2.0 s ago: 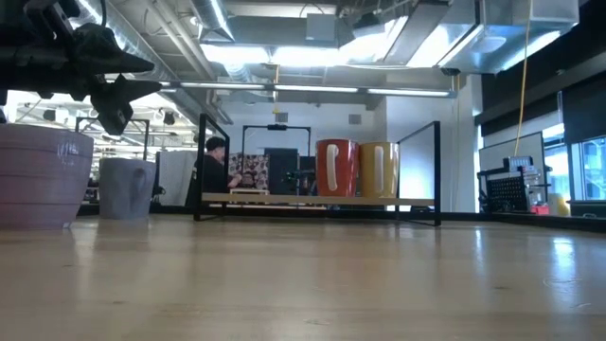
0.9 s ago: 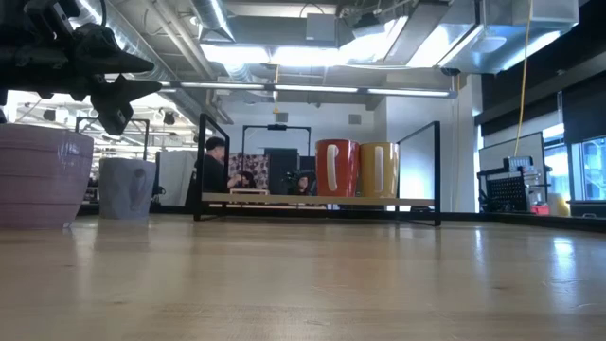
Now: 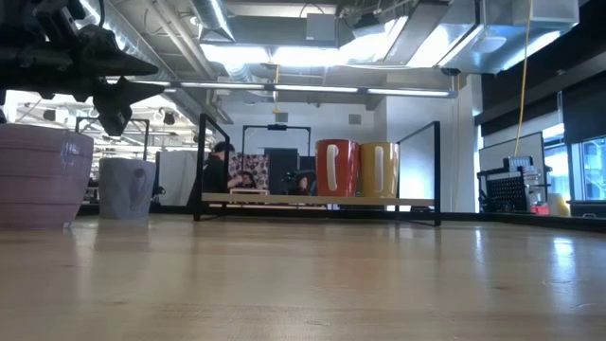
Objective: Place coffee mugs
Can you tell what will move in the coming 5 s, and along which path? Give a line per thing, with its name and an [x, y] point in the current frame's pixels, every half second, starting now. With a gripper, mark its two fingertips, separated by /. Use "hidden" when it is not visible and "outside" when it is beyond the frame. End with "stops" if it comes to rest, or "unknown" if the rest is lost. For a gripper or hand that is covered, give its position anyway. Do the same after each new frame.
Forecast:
teal mug with white handle: hidden [489, 87] [414, 143] [355, 171] [339, 175] stops
robot's left gripper: [163, 87]/[157, 71] [163, 87]/[157, 70] [163, 86]/[157, 69] [163, 86]/[157, 70] [159, 82]/[152, 65] [179, 61]/[173, 43] [239, 60]/[239, 39] [282, 131]/[289, 116] [295, 138]/[304, 127] [292, 142]/[302, 133] [275, 102]/[285, 78]
robot's right gripper: outside [589, 84]/[591, 84] [428, 143]/[429, 143] [374, 159]/[377, 160] [354, 96]/[377, 108] [442, 76]/[447, 90] [433, 148]/[441, 152] [387, 145]/[395, 149] [384, 138]/[390, 147] [377, 128]/[381, 139] [390, 116]/[396, 125]

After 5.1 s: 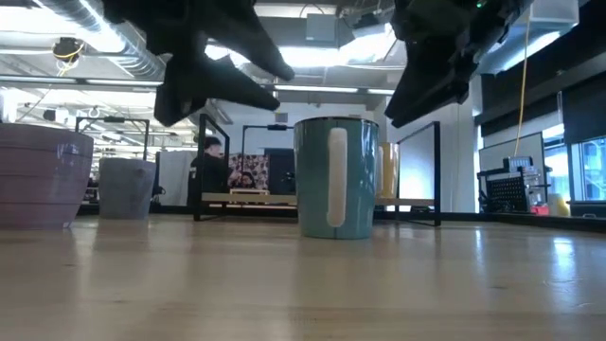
teal mug with white handle: [336, 177] [338, 178] [333, 177] [329, 177] [329, 177] [331, 177] [321, 129] [303, 93] [292, 107] [290, 149] [291, 161]
robot's left gripper: [280, 106]/[292, 81] [298, 157]/[312, 146] [267, 136]/[279, 126] [282, 114]/[293, 104] [291, 154]/[303, 149] [308, 172]/[314, 170] [302, 113]/[305, 110] [298, 49]/[303, 47] [293, 102]/[296, 101] [293, 141]/[296, 141] [292, 155]/[296, 155]
robot's right gripper: [385, 119]/[393, 127] [373, 147]/[383, 151] [378, 145]/[387, 152] [376, 144]/[385, 150] [377, 144]/[386, 150] [377, 144]/[386, 150] [418, 85]/[422, 97] [468, 5]/[460, 24] [489, 15]/[481, 31] stops

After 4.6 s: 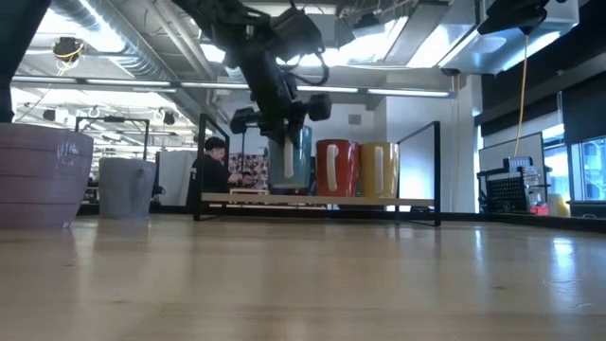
pink ribbed mug: [36, 176] [36, 176] [36, 176] [36, 176] [36, 176] [36, 176] [36, 176] [38, 176] [40, 176] [74, 156] [216, 99]
robot's left gripper: [294, 145]/[298, 144] [294, 156]/[297, 156] [295, 157]/[304, 156] [294, 148]/[306, 147] [304, 116]/[315, 110] [273, 26]/[281, 4] [140, 52]/[161, 36] [71, 100]/[97, 98] [62, 156]/[89, 157] [91, 165]/[93, 165] [243, 31]/[243, 29]
robot's right gripper: [488, 15]/[481, 30] [488, 15]/[481, 30] [488, 16]/[481, 31] [489, 17]/[482, 32] [489, 17]/[482, 32] [491, 18]/[484, 33] [496, 18]/[487, 34] [499, 25]/[491, 40] [497, 26]/[489, 40] [497, 27]/[489, 40] [502, 11]/[491, 30]

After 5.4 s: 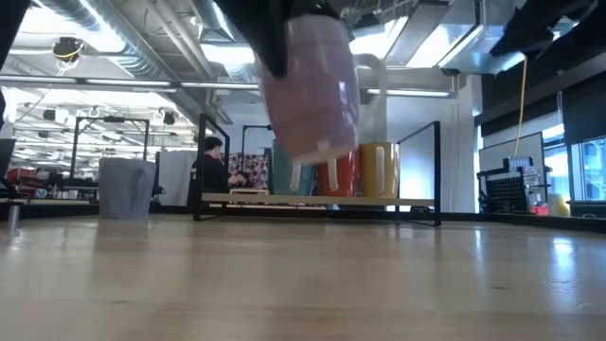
pink ribbed mug: [312, 89] [307, 134] [301, 179] [301, 179] [300, 179] [300, 179] [304, 178] [333, 146] [351, 137] [351, 157] [351, 174]
robot's left gripper: [284, 77]/[282, 76] [246, 167]/[242, 167] [268, 160]/[252, 161] [283, 80]/[281, 75] [276, 103]/[299, 95] [261, 143]/[283, 138] [273, 164]/[287, 160] [327, 124]/[328, 124] [337, 129]/[338, 129] [345, 152]/[346, 152] [334, 166]/[335, 166]
robot's right gripper: [506, 32]/[494, 52] [509, 67]/[498, 86] [507, 68]/[496, 86] [508, 67]/[497, 86] [509, 68]/[497, 86] [511, 72]/[499, 89] [509, 72]/[498, 89] [507, 65]/[495, 83] [497, 56]/[486, 75] [487, 58]/[478, 75] [486, 58]/[478, 75]

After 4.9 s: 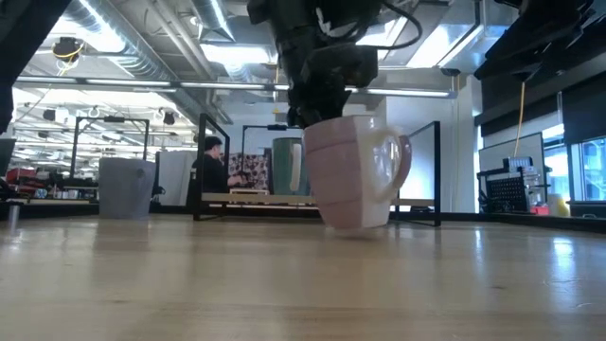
pink ribbed mug: [351, 172] [352, 181] [354, 184] [348, 184] [348, 184] [348, 184] [347, 178] [350, 153] [390, 140] [397, 144] [394, 159]
robot's left gripper: [339, 161]/[340, 161] [335, 166]/[336, 165] [339, 154]/[345, 150] [335, 82]/[342, 72] [288, 62]/[288, 51] [205, 50]/[200, 35] [200, 50]/[193, 36] [192, 39]/[184, 22] [193, 27]/[186, 9] stops
robot's right gripper: [486, 58]/[478, 75] [486, 58]/[478, 75] [487, 58]/[478, 75] [483, 62]/[474, 80] [457, 87]/[443, 111] [401, 160]/[403, 175] [385, 188]/[387, 191] [376, 150]/[378, 152] [417, 134]/[420, 135] [408, 141]/[411, 142] [402, 156]/[405, 157]

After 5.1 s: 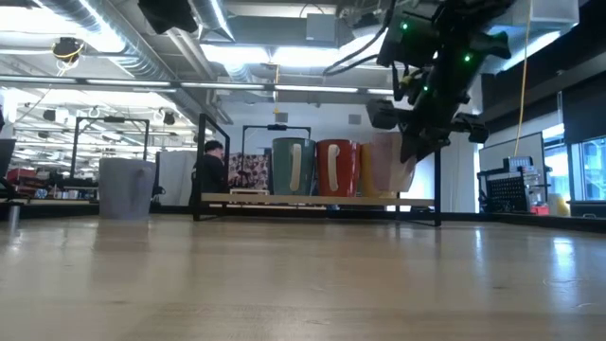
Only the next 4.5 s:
robot's left gripper: [196, 28]/[189, 12] [196, 28]/[190, 12] [196, 28]/[190, 11] [193, 15]/outside [180, 19]/[180, 7] [125, 92]/[133, 89] [118, 139]/[129, 135] [118, 158]/[119, 156] [115, 164]/[112, 161] [110, 178]/[107, 177]
robot's right gripper: [401, 161]/[404, 161] [400, 166]/[405, 166] [393, 164]/[408, 166] [393, 130]/[414, 136] [387, 73]/[405, 82] [370, 6]/[382, 25] outside/[389, 11] outside/[389, 13] stops

